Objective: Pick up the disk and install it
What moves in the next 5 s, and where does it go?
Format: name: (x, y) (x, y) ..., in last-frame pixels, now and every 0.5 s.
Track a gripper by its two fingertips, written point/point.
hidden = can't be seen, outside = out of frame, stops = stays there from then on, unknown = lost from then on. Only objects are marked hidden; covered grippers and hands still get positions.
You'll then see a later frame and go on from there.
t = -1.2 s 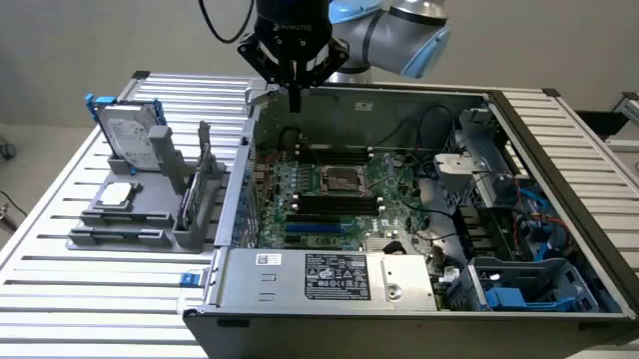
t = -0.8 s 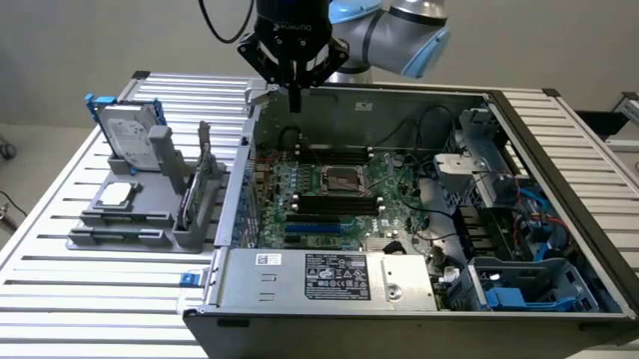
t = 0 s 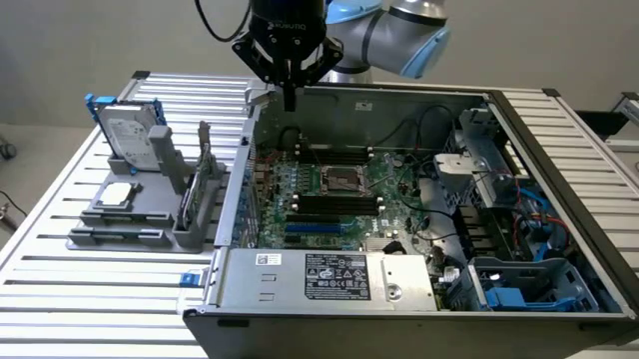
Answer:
black robot gripper: (287, 111)/(293, 111) (272, 107)/(278, 107) (257, 103)/(263, 103) (242, 99)/(248, 99) (228, 96)/(234, 96) (210, 91)/(216, 91) (197, 87)/(203, 87) (184, 83)/(190, 83) (169, 80)/(175, 80) (154, 79)/(160, 79) (139, 78)/(145, 78)

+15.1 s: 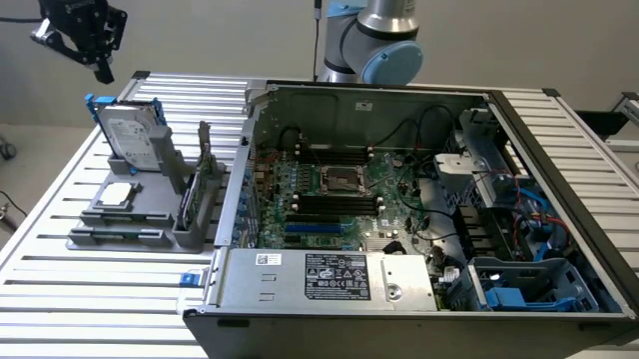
black robot gripper: (106, 83)/(111, 81) (106, 83)/(111, 80) (106, 82)/(111, 80) (107, 82)/(111, 79) (107, 82)/(111, 79) (106, 81)/(110, 79) (104, 81)/(108, 79) (102, 82)/(107, 78) (98, 84)/(105, 77) (98, 89)/(107, 78) (98, 95)/(108, 80)

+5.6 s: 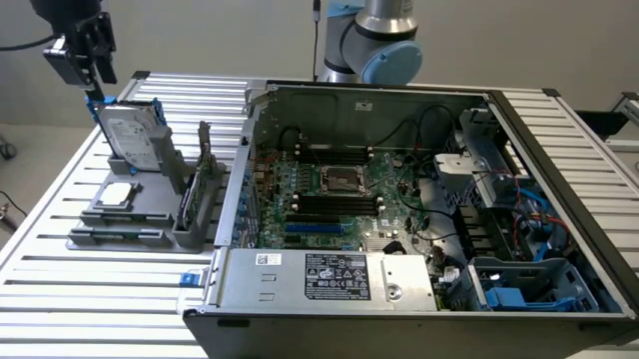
black robot gripper: (98, 101)/(111, 83) (99, 105)/(112, 87) (100, 110)/(113, 92) (101, 115)/(114, 98) (101, 119)/(114, 102) (102, 122)/(115, 106) (103, 124)/(115, 108) (104, 126)/(115, 110) stops

